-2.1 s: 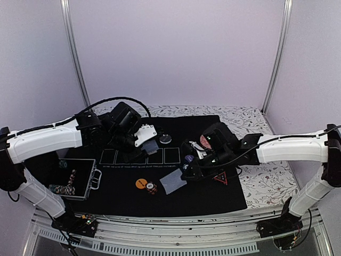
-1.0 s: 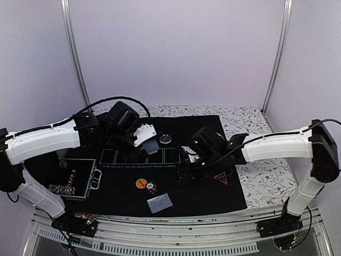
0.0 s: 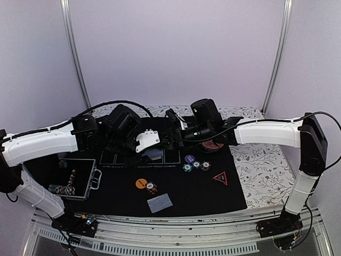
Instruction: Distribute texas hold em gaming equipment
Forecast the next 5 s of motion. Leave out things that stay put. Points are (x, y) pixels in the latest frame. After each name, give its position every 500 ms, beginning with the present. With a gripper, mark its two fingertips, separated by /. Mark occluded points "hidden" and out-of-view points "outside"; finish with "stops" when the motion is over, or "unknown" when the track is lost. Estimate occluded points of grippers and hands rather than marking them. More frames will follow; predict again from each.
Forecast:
blue-backed playing card: (153, 151) (153, 151) (155, 151) (166, 147) (187, 153) (199, 176) (201, 181) stops
right gripper: (158, 140)/(160, 148) (158, 144)/(159, 149) (162, 145)/(162, 148) (174, 141)/(175, 143) (195, 147)/(196, 149) (199, 163)/(200, 166) (182, 148)/(184, 154) (168, 145)/(170, 152) (157, 145)/(158, 150) (160, 145)/(161, 149) (165, 145)/(165, 147)

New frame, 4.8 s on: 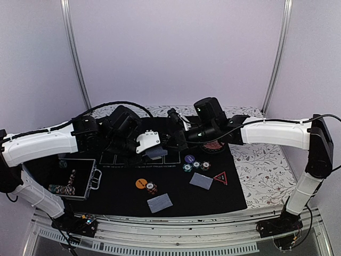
blue-backed playing card: (156, 151) (169, 145) (188, 137) (209, 137) (210, 139) (206, 144) (194, 154) (176, 166) (172, 161) (154, 155) (115, 153)
blue-backed playing card: hidden hidden (158, 159) (184, 195) (193, 207) (191, 205) stops
deck of blue-backed cards: (153, 153) (154, 154) (158, 160) (184, 196) (193, 207) (191, 205) stops
left gripper: (153, 152)/(152, 160) (154, 153)/(153, 161) (159, 158)/(157, 167) (183, 193)/(179, 201) (193, 206)/(186, 213) (188, 168)/(183, 190) (179, 148)/(177, 170) (170, 158)/(168, 164) (167, 158)/(166, 161) (150, 156)/(149, 159) (114, 154)/(112, 157)
right gripper: (163, 146)/(163, 148) (176, 140)/(176, 142) (196, 132)/(196, 134) (216, 133)/(217, 135) (217, 134)/(217, 137) (212, 139)/(213, 141) (200, 147)/(201, 150) (181, 158)/(182, 161) (177, 157)/(178, 159) (178, 155)/(182, 160) (183, 154)/(192, 165)

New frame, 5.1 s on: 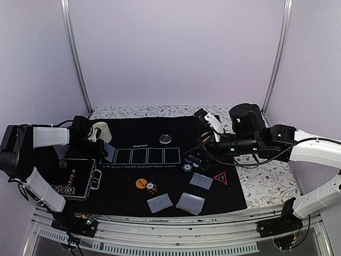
blue-backed playing card: (109, 153) (104, 156) (102, 156) (100, 157) (100, 158) (103, 158) (106, 157) stops
left gripper: (108, 153)/(106, 156) (105, 155)/(102, 158) (103, 153)/(100, 156) (104, 154)/(99, 155) (108, 159)/(101, 157) (112, 159)/(105, 159) (116, 153)/(108, 154) (128, 150)/(123, 157) (144, 150)/(142, 163) (155, 149)/(155, 167) (154, 149)/(155, 167)
right gripper: (184, 154)/(193, 166) (184, 155)/(193, 166) (184, 156)/(193, 167) (184, 158)/(193, 168) (182, 162)/(193, 171) (182, 162)/(193, 171) (185, 163)/(191, 172) (187, 175)/(193, 184) (188, 192)/(197, 201) (190, 203)/(198, 212) (189, 203)/(195, 211)

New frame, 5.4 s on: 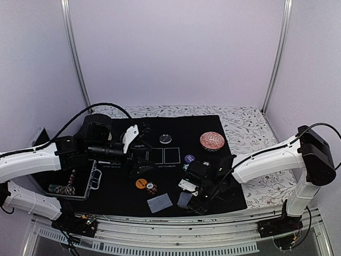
blue-backed playing card: (189, 201) (187, 199) (180, 180) (171, 164) (165, 155) (164, 155) (164, 154) (163, 154) stops
deck of blue-backed cards: (189, 202) (187, 200) (180, 181) (171, 165) (166, 156) stops
left gripper: (153, 148)/(155, 167) (150, 145)/(155, 163) (148, 146)/(152, 157) (155, 145)/(156, 153) (161, 144)/(161, 152) (162, 144)/(161, 152) (160, 143)/(159, 151) (158, 143)/(158, 149) (157, 143)/(157, 148) (155, 143)/(154, 147) (154, 144)/(153, 147)
right gripper: (189, 203)/(193, 210) (188, 201)/(192, 208) (182, 180)/(184, 187) (174, 162)/(176, 170) (168, 154)/(170, 162) stops

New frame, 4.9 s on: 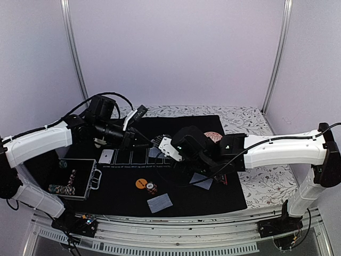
left gripper: (153, 143)/(152, 146) (155, 145)/(154, 148) (158, 146)/(157, 150) (158, 145)/(157, 150) (156, 143)/(156, 147) (157, 140)/(156, 144) (158, 140)/(157, 144) (159, 142)/(158, 146) (161, 143)/(159, 147) (160, 143)/(158, 148) (158, 140)/(156, 147)

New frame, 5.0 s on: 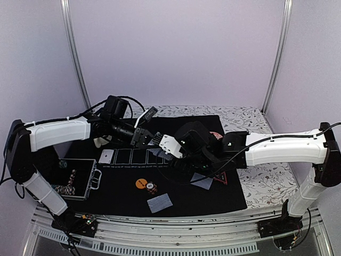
blue-backed playing card: (160, 147) (159, 147) (158, 146) (158, 144) (156, 142) (155, 142) (154, 143) (153, 143) (153, 143) (152, 142) (151, 132)
left gripper: (158, 140)/(156, 147) (157, 140)/(156, 146) (157, 140)/(156, 146) (156, 140)/(154, 145) (152, 137)/(151, 140) (151, 135)/(150, 138) (150, 134)/(150, 137) (150, 135)/(149, 138) (149, 135)/(149, 137) (149, 135)/(148, 137) (144, 125)/(144, 127)

